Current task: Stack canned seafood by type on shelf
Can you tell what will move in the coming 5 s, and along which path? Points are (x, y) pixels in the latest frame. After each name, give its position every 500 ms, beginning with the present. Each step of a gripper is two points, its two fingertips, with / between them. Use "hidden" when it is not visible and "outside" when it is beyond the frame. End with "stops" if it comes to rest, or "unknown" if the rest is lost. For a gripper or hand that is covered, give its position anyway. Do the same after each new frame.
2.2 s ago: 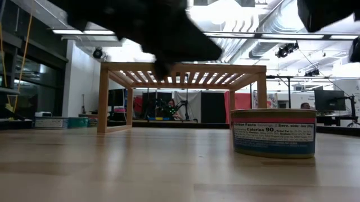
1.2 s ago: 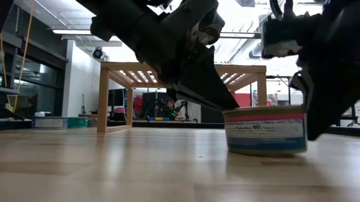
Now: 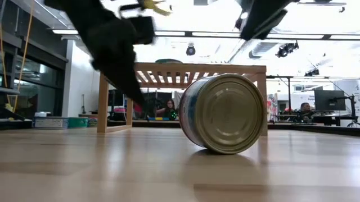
gold can with red and blue label: (222, 114) (224, 114) (225, 109) (219, 77) (220, 30) (232, 58) (232, 62) (233, 65) stops
robot's left gripper: (142, 102)/(142, 102) outside outside outside outside outside outside outside outside outside outside
robot's right gripper: (248, 33)/(244, 41) (260, 53)/(225, 74) (247, 99)/(214, 102) (211, 29)/(202, 38) (223, 24)/(224, 20) (228, 58)/(228, 52) (229, 65)/(229, 57) (224, 56)/(225, 51) (283, 21)/(284, 28) outside outside

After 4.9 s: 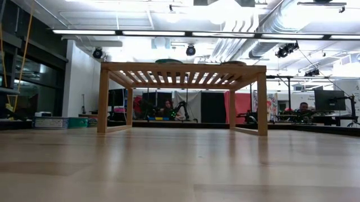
blue tuna can: hidden hidden (351, 139) (320, 139) (320, 139) (320, 139) (307, 138) (286, 120) (266, 114) (243, 114) (226, 115)
robot's left gripper: outside outside (192, 34)/(192, 34) (220, 39)/(220, 39) (290, 77)/(290, 77) (280, 105)/(280, 105) (277, 119)/(277, 119) (250, 137)/(250, 137) (238, 148)/(238, 148) (152, 137)/(152, 137) outside
robot's right gripper: outside outside (282, 104)/(282, 104) (323, 59)/(323, 59) outside (358, 134)/(358, 134) (337, 129)/(337, 129) (305, 96)/(305, 96) (284, 81)/(284, 81) outside/(259, 1) (206, 68)/(228, 72)

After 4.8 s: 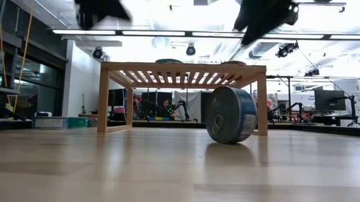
blue tuna can: (231, 115) (223, 115) (218, 115) (219, 115) (219, 115) (222, 115) (214, 97) (205, 74) (195, 52) (194, 54) (190, 55)
robot's left gripper: (132, 21)/(132, 21) outside outside outside outside outside outside outside outside stops
robot's right gripper: (232, 38)/(241, 49) (185, 89)/(216, 94) (194, 94)/(228, 99) (203, 81)/(249, 88) (198, 99)/(244, 107) (211, 110)/(235, 112) (201, 17)/(213, 23) (191, 36)/(198, 39) (194, 51)/(200, 52) (193, 54)/(199, 55) (188, 53)/(194, 54)

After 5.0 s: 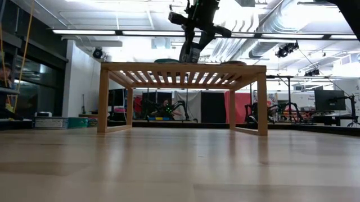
blue tuna can: (190, 55) (190, 56) (192, 51) (197, 35) (201, 27) (203, 44) (205, 62) (207, 63) (209, 65) stops
teal green can: (167, 65) (160, 64) (155, 63) stops
robot's right gripper: (188, 53)/(194, 54) (179, 52)/(186, 54) (180, 50)/(187, 53) (206, 29)/(212, 31) (199, 32)/(202, 39) (196, 53)/(202, 58) (198, 57)/(211, 66) (204, 57)/(218, 66) (216, 37)/(228, 46) (219, 62)/(219, 62) (216, 66)/(216, 66)

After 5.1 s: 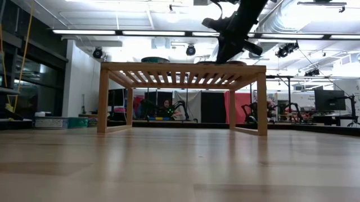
robot's left gripper: outside (130, 5)/(130, 5) (148, 49)/(148, 49) (135, 39)/(135, 39) (110, 4)/(110, 4) (97, 0)/(97, 0) (97, 0)/(97, 0) (109, 1)/(109, 1) outside outside outside
robot's right gripper: (217, 66)/(217, 66) (207, 27)/(207, 27) (214, 7)/(214, 7) (214, 4)/(214, 4) (219, 4)/(219, 4) (223, 8)/(223, 8) (224, 5)/(224, 5) outside outside outside outside

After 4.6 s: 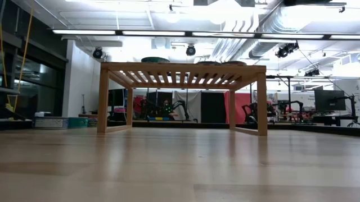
robot's left gripper: outside outside outside outside outside outside (111, 33)/(111, 33) outside (156, 32)/(156, 32) (142, 52)/(142, 52) (140, 60)/(140, 60)
robot's right gripper: outside outside (227, 2)/(227, 2) (236, 30)/(236, 30) (264, 53)/(264, 53) (267, 54)/(267, 54) (259, 22)/(259, 22) (187, 5)/(187, 5) outside outside outside

